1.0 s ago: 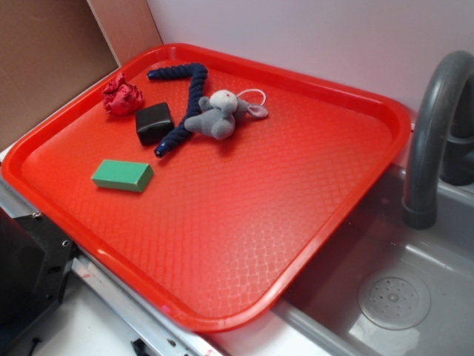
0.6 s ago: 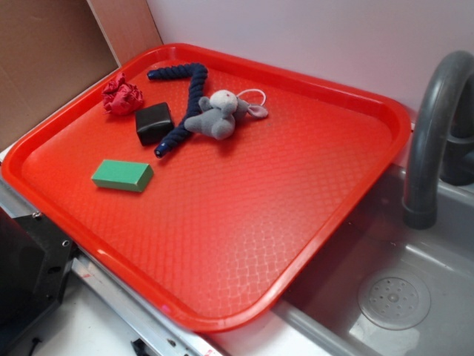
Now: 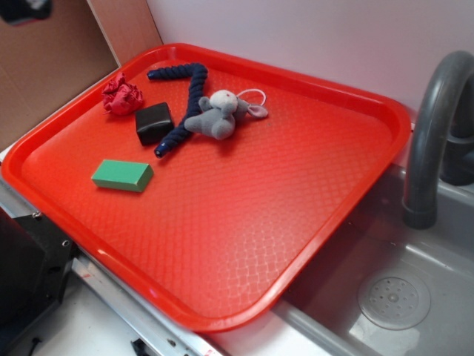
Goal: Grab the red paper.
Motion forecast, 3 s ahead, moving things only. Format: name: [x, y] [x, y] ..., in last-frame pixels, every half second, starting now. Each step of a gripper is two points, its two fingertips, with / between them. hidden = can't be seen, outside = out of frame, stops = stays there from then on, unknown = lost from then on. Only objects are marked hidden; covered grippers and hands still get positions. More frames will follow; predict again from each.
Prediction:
crumpled red paper: [122, 96] [122, 96] [122, 96] [124, 95] [125, 93] [110, 59] [96, 25]
robot's right gripper: outside/[33, 19] [52, 55]/[105, 28] [89, 86]/[137, 66] [99, 103]/[143, 86] [102, 108]/[140, 95] [107, 99]/[135, 91] [92, 43]/[124, 33]

